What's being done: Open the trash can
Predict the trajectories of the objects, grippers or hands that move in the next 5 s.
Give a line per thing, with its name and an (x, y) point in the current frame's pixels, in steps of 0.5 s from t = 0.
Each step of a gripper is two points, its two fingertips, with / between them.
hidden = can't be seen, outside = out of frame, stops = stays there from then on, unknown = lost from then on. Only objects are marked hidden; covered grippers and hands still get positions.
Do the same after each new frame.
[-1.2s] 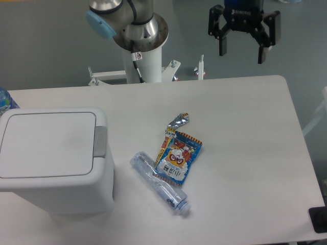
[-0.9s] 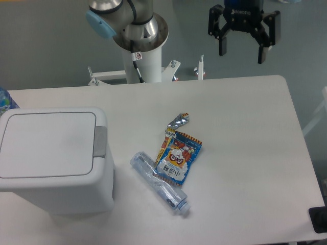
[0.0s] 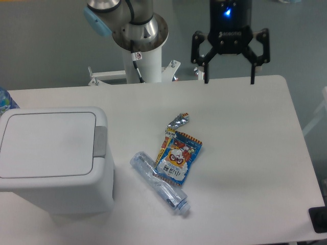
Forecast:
white trash can lid: (48, 144) (48, 144) (48, 144) (48, 144) (48, 144) (48, 144) (48, 144) (44, 144) (26, 139) (8, 135) (2, 134)
gripper: (250, 83)/(208, 83) (209, 105)/(168, 104) (161, 129)/(123, 127) (146, 138)/(108, 136) (144, 140)/(106, 137) (140, 140)/(103, 138) (141, 141)/(103, 139) (141, 142)/(103, 140) (141, 143)/(103, 141) (141, 143)/(104, 141) (156, 138)/(114, 136)

